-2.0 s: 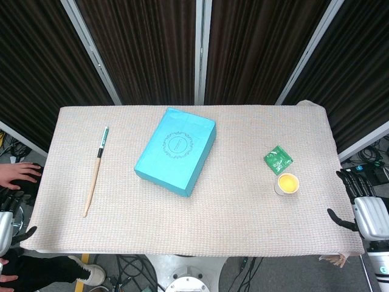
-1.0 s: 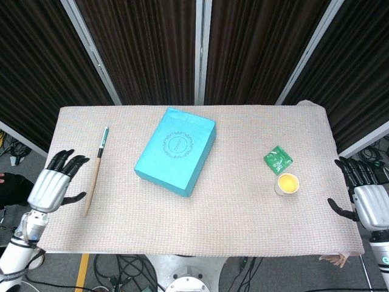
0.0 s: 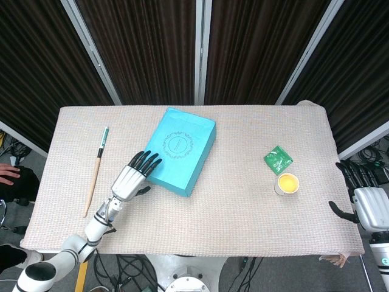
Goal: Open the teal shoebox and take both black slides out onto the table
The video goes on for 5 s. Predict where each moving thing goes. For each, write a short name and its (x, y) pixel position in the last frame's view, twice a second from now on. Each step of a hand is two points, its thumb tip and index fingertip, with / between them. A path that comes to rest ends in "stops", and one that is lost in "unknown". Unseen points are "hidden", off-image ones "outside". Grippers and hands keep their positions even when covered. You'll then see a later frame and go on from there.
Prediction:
teal shoebox: (176, 151) (177, 151) (177, 151) (178, 150) (177, 145) (165, 133) (157, 129) (151, 129) (154, 132) (157, 136) (157, 136)
black slide sandal: hidden hidden hidden hidden hidden (192, 155) (184, 157) (180, 158) stops
black slide sandal: hidden hidden hidden hidden hidden (175, 152) (168, 152) (165, 153) stops
left robot hand: (150, 187)/(162, 159) (153, 182)/(163, 161) (154, 179)/(161, 163) (154, 178)/(156, 160) (152, 172)/(151, 155) (136, 156)/(132, 151) (122, 148)/(116, 143) (117, 152)/(111, 142) (119, 167)/(108, 145) (134, 168)/(128, 141) (153, 160)/(156, 134)
human hand: (3, 185)/(13, 184) (1, 191)/(8, 190) (1, 193)/(5, 193) stops

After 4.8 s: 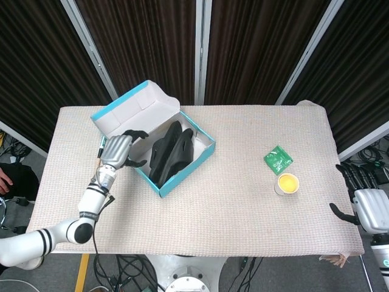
black slide sandal: (178, 157) (178, 157) (178, 157) (178, 157) (178, 157) (176, 157) (174, 156) (173, 156) (174, 156) (173, 154) (172, 148)
left robot hand: (146, 161)/(148, 135) (162, 157)/(168, 132) (173, 155)/(183, 131) (176, 155)/(188, 132) (175, 156)/(187, 133) (174, 156)/(185, 133) (171, 155)/(182, 129) (170, 155)/(176, 131) (171, 154)/(177, 131) (170, 151)/(173, 130) (167, 144)/(173, 119)

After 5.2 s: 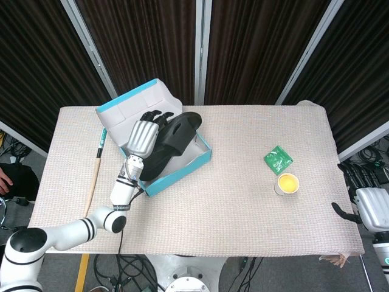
black slide sandal: (171, 145) (185, 169) (198, 213) (202, 211) (189, 213) (187, 209) stops
left robot hand: (165, 140)/(173, 114) (179, 164)/(195, 143) (199, 204)/(216, 187) (191, 207)/(205, 171) (184, 208)/(199, 172) (174, 195)/(189, 167) (161, 161)/(170, 138) (155, 150)/(162, 131) (154, 152)/(158, 133) (156, 156)/(161, 139) (157, 153)/(162, 140)

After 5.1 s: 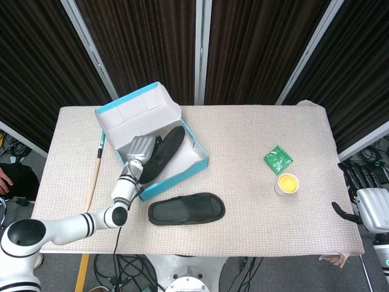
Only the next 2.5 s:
black slide sandal: (160, 155) (168, 147) (197, 158) (215, 173) stops
left robot hand: (157, 153)/(162, 140) (163, 147)/(170, 132) (192, 160)/(201, 145) (213, 173)/(223, 156) (177, 163)/(185, 130) (97, 172)/(94, 135)

